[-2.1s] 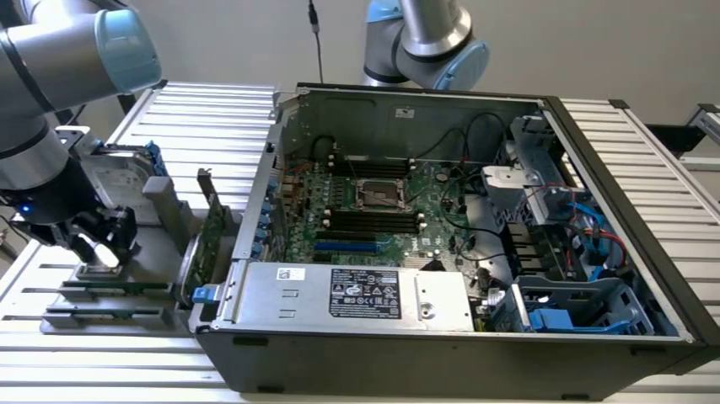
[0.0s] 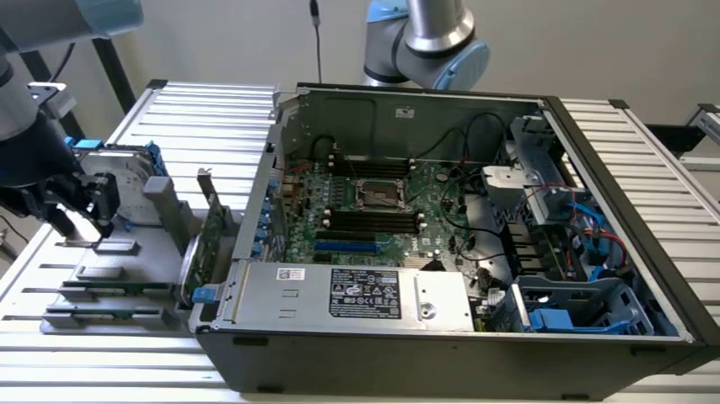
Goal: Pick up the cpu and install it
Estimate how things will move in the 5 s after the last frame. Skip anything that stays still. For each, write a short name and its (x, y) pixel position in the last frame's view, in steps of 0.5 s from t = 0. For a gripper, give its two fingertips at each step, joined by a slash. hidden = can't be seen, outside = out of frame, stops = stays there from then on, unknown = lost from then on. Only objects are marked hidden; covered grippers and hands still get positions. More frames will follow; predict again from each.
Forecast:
square silver CPU: (82, 232) (78, 221) (81, 209) (87, 197) (97, 183) (110, 174) (125, 165) (139, 157) (153, 151) (170, 149) (190, 148)
gripper: (108, 235)/(74, 234) (103, 224)/(67, 223) (104, 212)/(67, 211) (114, 200)/(75, 198) (125, 186)/(85, 185) (136, 172)/(94, 170) (147, 159)/(104, 157) (163, 154)/(120, 152) (181, 153)/(138, 151) (196, 152)/(154, 150) (215, 149)/(173, 147)

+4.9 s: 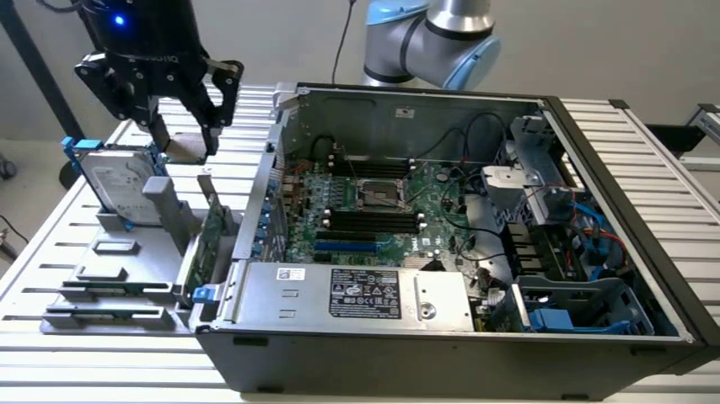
square silver CPU: (186, 148) (207, 145) (228, 143) (249, 140) (271, 137) (292, 136) (312, 135) (330, 134) (344, 134) (355, 134) (362, 135)
gripper: (211, 150)/(169, 148) (231, 147)/(189, 145) (251, 144)/(210, 142) (272, 142)/(232, 140) (292, 139)/(253, 137) (312, 138)/(274, 136) (331, 137)/(294, 135) (347, 137)/(312, 135) (361, 136)/(327, 134) (373, 135)/(340, 134) (384, 135)/(352, 133)

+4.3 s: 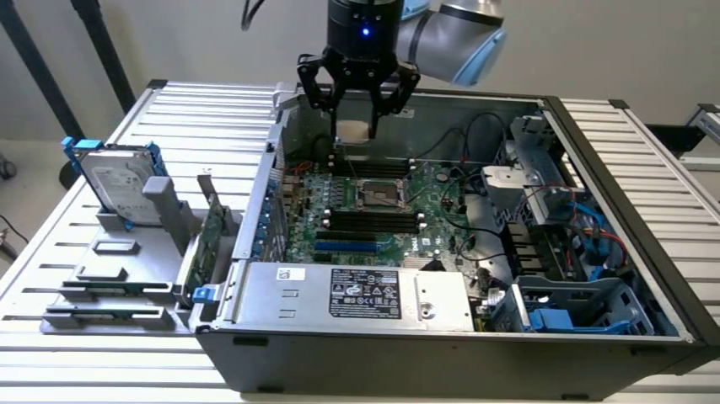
square silver CPU: (352, 134) (360, 134) (367, 135) (374, 136) (380, 137) (381, 140) (383, 143) stops
gripper: (369, 136)/(335, 134) (380, 135)/(348, 133) (389, 135)/(358, 134) (394, 138)/(364, 136) (395, 141)/(365, 139) (395, 143)/(366, 142) (396, 147)/(368, 145) stops

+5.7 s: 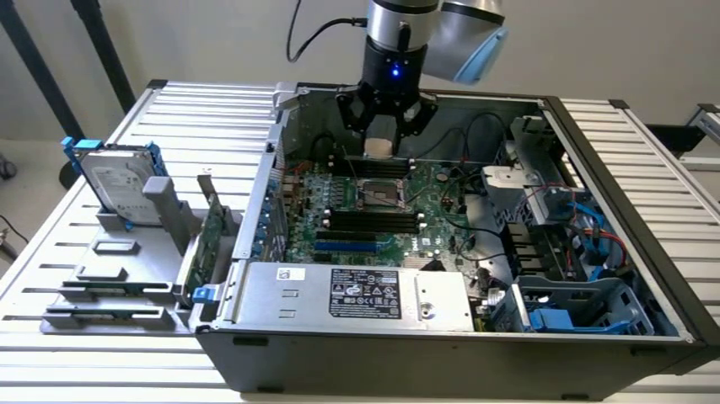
gripper: (393, 152)/(365, 150) (393, 154)/(364, 151) (393, 156)/(365, 151) (393, 158)/(366, 151) (393, 160)/(367, 152) (393, 161)/(368, 152) (393, 163)/(369, 152) (393, 164)/(370, 152) stops

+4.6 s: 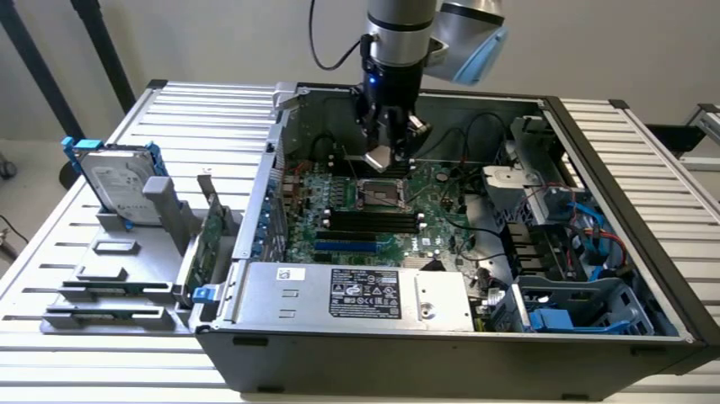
square silver CPU: (380, 158) (380, 159) (380, 161) (380, 161) (381, 163) (381, 164) (381, 165) (382, 166) (382, 168) (382, 172) (382, 175)
gripper: (393, 168)/(373, 153) (392, 170)/(375, 154) (392, 171)/(376, 155) (391, 173)/(378, 156) (390, 174)/(379, 156) (390, 176)/(381, 157) (389, 177)/(382, 159) (388, 178)/(384, 160) (387, 180)/(385, 161) (387, 183)/(385, 164) (386, 185)/(384, 166)

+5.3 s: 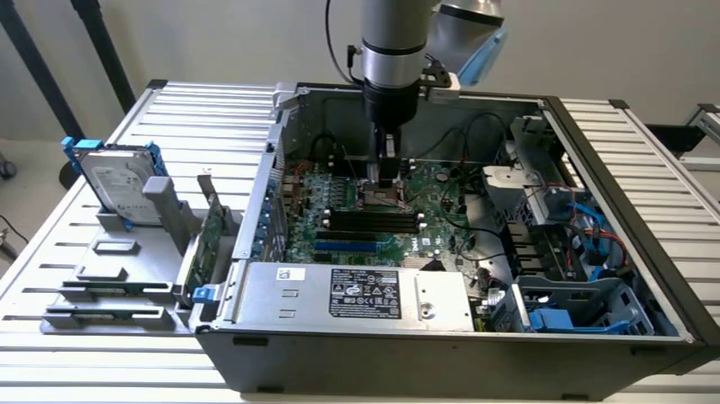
square silver CPU: (381, 176) (381, 178) (381, 181) (381, 183) (381, 186) stops
gripper: (385, 187)/(383, 168) (384, 190)/(383, 171) (384, 193)/(382, 174) (383, 197)/(381, 178) (382, 200)/(381, 181) stops

